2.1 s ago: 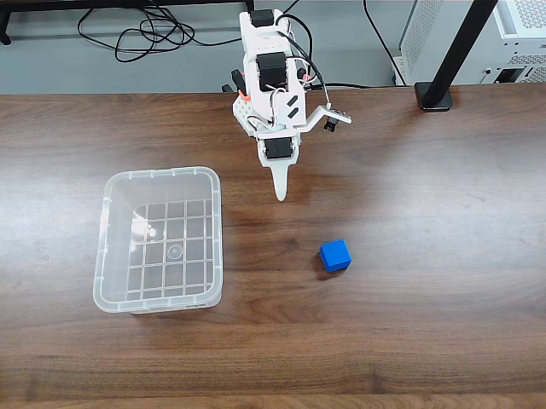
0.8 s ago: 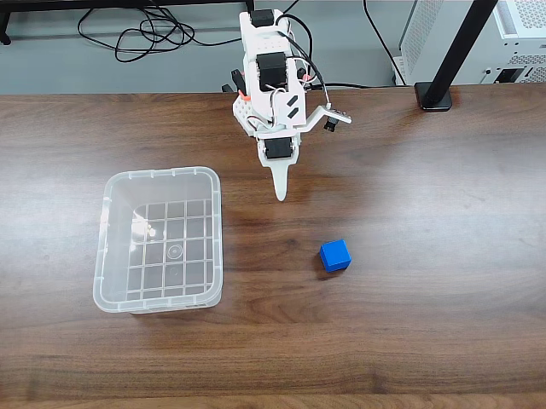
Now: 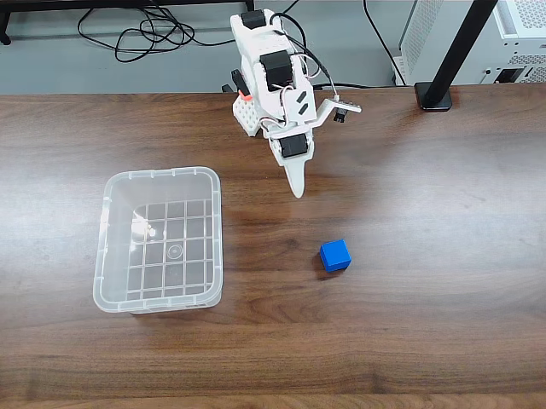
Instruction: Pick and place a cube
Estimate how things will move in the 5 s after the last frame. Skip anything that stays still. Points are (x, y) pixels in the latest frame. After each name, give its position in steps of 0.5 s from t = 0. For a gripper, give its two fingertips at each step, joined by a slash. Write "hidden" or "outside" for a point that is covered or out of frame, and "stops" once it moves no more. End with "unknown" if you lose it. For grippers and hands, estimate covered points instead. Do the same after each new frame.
blue cube: (335, 256) (335, 256) (335, 256) (335, 256) (335, 255) (334, 253) (290, 245) (171, 243) (142, 261) (141, 268) (141, 268)
white robot gripper: (298, 195)/(299, 197) (311, 199)/(329, 202) (314, 194)/(334, 209) (324, 228)/(335, 253) (330, 244)/(337, 273) (330, 246)/(333, 269) (286, 240)/(285, 260) (170, 237)/(158, 258) (148, 240)/(133, 263) (186, 225)/(176, 244) (248, 203)/(245, 215)

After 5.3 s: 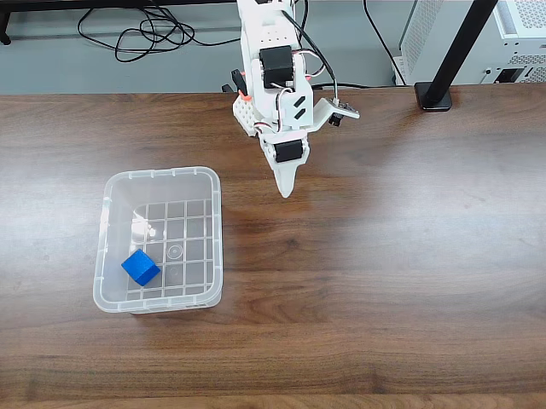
white robot gripper: (285, 189)/(286, 197) (283, 193)/(283, 198) (281, 196)/(281, 200) stops

